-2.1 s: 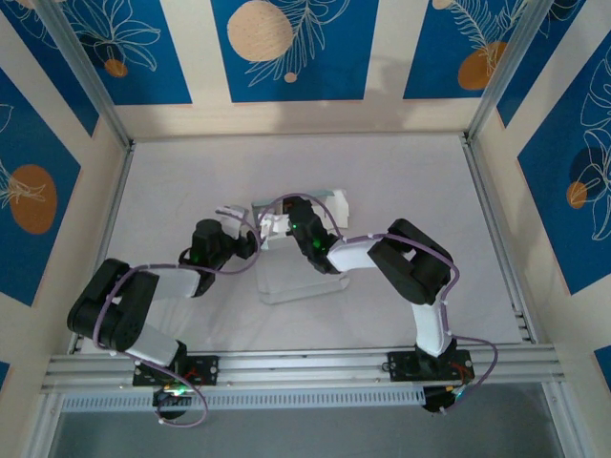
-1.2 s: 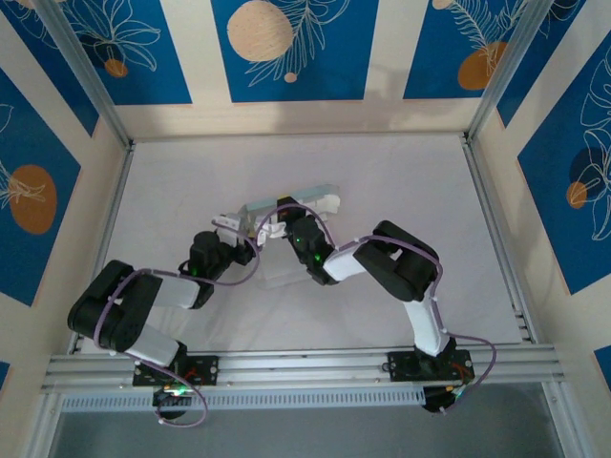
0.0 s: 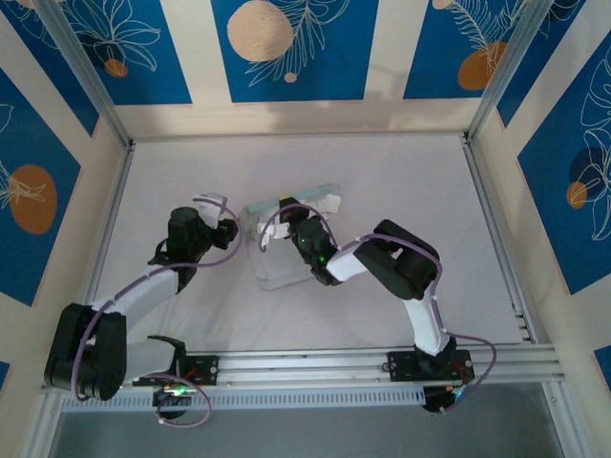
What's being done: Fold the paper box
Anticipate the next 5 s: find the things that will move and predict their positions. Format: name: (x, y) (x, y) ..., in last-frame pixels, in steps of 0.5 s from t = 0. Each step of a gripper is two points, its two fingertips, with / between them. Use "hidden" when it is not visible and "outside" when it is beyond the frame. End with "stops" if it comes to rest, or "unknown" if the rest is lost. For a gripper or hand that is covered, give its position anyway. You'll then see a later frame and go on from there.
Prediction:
white and light blue paper box: (295, 237) (298, 236) (298, 236) (299, 236) (307, 234) (310, 230) (309, 229) (310, 230) (310, 232) stops
robot's left gripper: (221, 213)/(235, 217) (227, 217)/(240, 222) (241, 220)/(255, 229) (247, 218)/(261, 228) (243, 207)/(258, 217) (233, 207)/(248, 213) (251, 214)/(264, 222) (261, 217)/(273, 225) (265, 214)/(270, 217) (269, 206)/(270, 207) (277, 203)/(278, 203)
robot's right gripper: (283, 198)/(283, 197) (285, 196)/(285, 195) (284, 196)/(284, 196) (285, 196)/(285, 195) (291, 190)/(291, 190) (295, 186)/(295, 185) (295, 191)/(295, 190) (295, 192)/(295, 191) (298, 192)/(298, 192) (304, 198)/(304, 196) (302, 226)/(310, 208)

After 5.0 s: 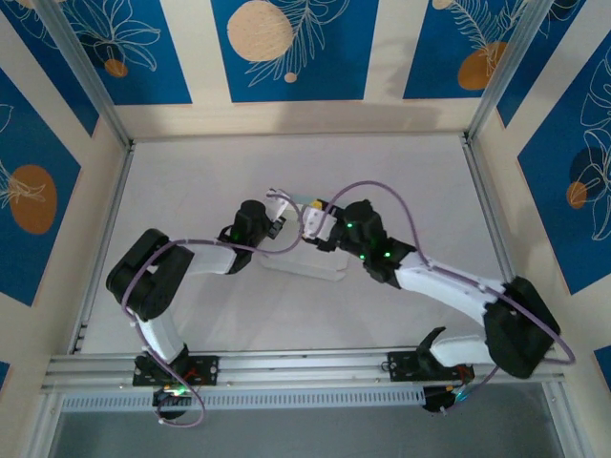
white and light blue paper box: (309, 236) (316, 237) (315, 238) (299, 238) (295, 239) (297, 240) (292, 243) (289, 240) (287, 240) stops
robot's left gripper: (277, 203)/(278, 203) (285, 205)/(286, 206) (287, 200)/(288, 200) (285, 193)/(285, 194) (288, 194)/(288, 195) (290, 195)/(291, 196) (285, 198)/(293, 204) (274, 199)/(285, 207) (262, 177)/(279, 187) (275, 191)/(286, 205) (284, 187)/(290, 197)
robot's right gripper: (302, 226)/(310, 208) (345, 167)/(357, 163) (335, 201)/(346, 207) (312, 212)/(320, 218) (314, 201)/(328, 209) (310, 208)/(322, 212) (315, 213)/(322, 215) (313, 214)/(320, 216) (308, 214)/(315, 214) stops

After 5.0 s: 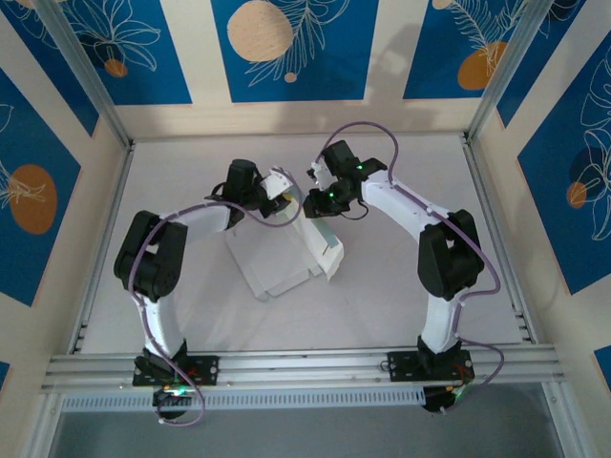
white and light blue paper box: (283, 241) (282, 241) (284, 241) (298, 242) (312, 244) (326, 250) (333, 254) (334, 249) stops
robot's left gripper: (284, 187)/(290, 197) (287, 195)/(289, 199) (286, 196)/(286, 196) (278, 203)/(278, 203) (285, 200)/(285, 200) (296, 217)/(296, 217) (297, 219)/(298, 220) (295, 217)/(295, 217) stops
robot's right gripper: (307, 215)/(314, 214) (306, 215)/(312, 214) (304, 214)/(312, 212) (316, 191)/(333, 189) (304, 186)/(309, 188) (314, 198)/(319, 200) (323, 209)/(329, 211) (365, 201)/(376, 204) (357, 204)/(370, 210) (358, 202)/(370, 210) (360, 209)/(372, 216)

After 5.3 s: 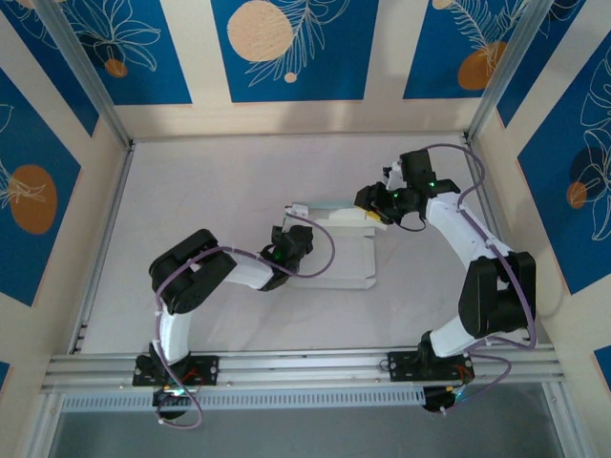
robot's right gripper: (355, 205)/(366, 212) (359, 208)/(372, 214) (358, 205)/(371, 211) (350, 203)/(359, 209) (344, 205)/(347, 210) (345, 204)/(345, 205) (364, 209)/(368, 212) (363, 229)/(370, 233) (356, 221)/(369, 228) (354, 222)/(368, 228) (358, 225)/(369, 232)

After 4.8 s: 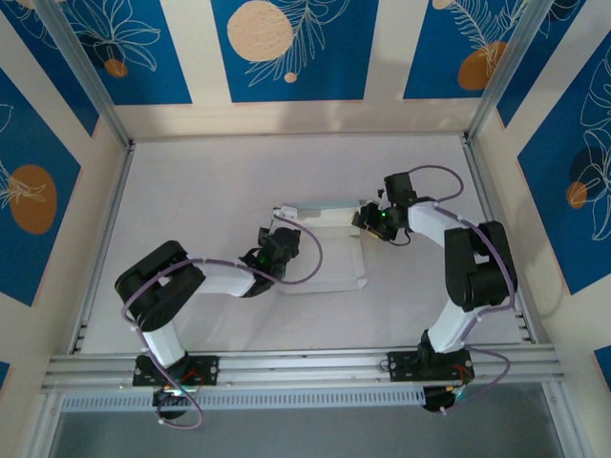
white and light blue paper box: (321, 247) (322, 250) (322, 252) (324, 250) (325, 249) (326, 248) (327, 248) (328, 246) (329, 244) (331, 242) (333, 238)
robot's right gripper: (356, 224)/(369, 231) (365, 224)/(373, 229) (357, 231)/(366, 236) (362, 233)/(371, 239) (350, 224)/(359, 230) (344, 229)/(351, 233) (356, 230)/(365, 232) (362, 226)/(370, 228) (368, 226)/(375, 229) (357, 224)/(364, 227) (353, 219)/(360, 222)

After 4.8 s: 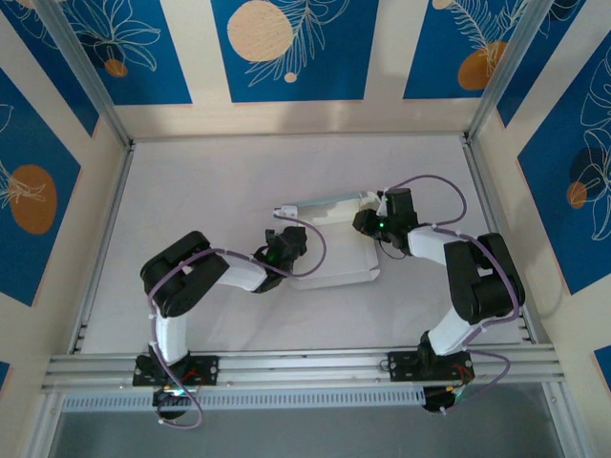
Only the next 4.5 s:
white and light blue paper box: (331, 240) (336, 233) (334, 235) (334, 236) (335, 236) (338, 234) (340, 232) (340, 238) (337, 244) (335, 249)
robot's right gripper: (355, 221)/(362, 223) (346, 222)/(351, 224) (350, 218)/(357, 219) (357, 206)/(363, 208) (363, 206)/(370, 208) (363, 214)/(371, 216) (364, 211)/(371, 213) (364, 208)/(372, 210) (364, 214)/(374, 217) (362, 224)/(372, 226)

